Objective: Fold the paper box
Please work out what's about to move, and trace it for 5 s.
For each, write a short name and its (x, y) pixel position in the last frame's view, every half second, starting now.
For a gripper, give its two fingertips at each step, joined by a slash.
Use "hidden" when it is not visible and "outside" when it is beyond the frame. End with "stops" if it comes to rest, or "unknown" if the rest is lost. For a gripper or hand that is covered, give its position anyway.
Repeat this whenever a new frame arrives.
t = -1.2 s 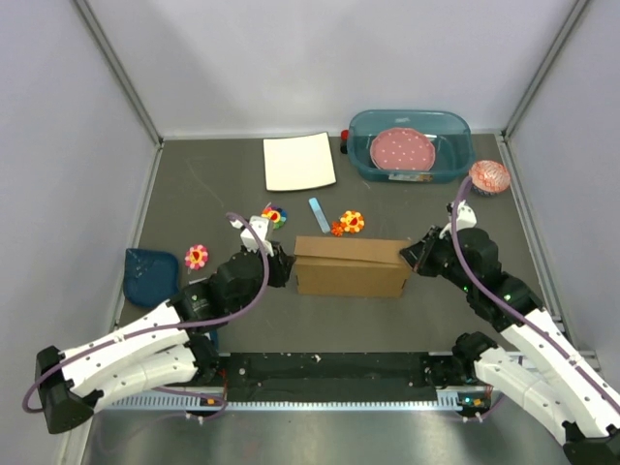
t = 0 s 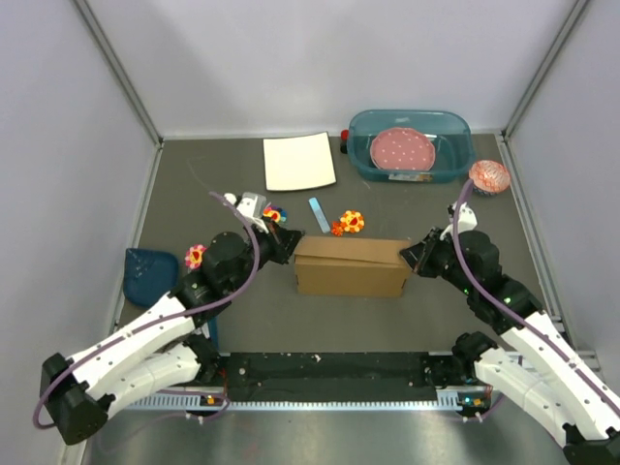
brown cardboard box: (352, 266) (352, 267) (351, 267) (351, 269) (351, 282) (353, 290) (355, 298) (356, 300) (355, 299) (344, 284) (339, 272)
robot's left gripper: (303, 230)/(303, 230) (305, 244)/(305, 244) (303, 247)/(303, 247) (302, 250)/(302, 250) (285, 281)/(289, 283) (273, 280)/(285, 281) (271, 268)/(282, 270) (282, 295)/(296, 294) (298, 319)/(314, 318) (286, 285)/(301, 282) (288, 259)/(303, 256)
robot's right gripper: (401, 251)/(401, 251) (401, 250)/(401, 250) (387, 252)/(387, 252) (386, 252)/(386, 252) (385, 281)/(391, 280) (386, 283)/(394, 282) (392, 297)/(402, 293) (390, 283)/(411, 288) (387, 288)/(408, 293) (378, 280)/(392, 285) (374, 267)/(387, 273)

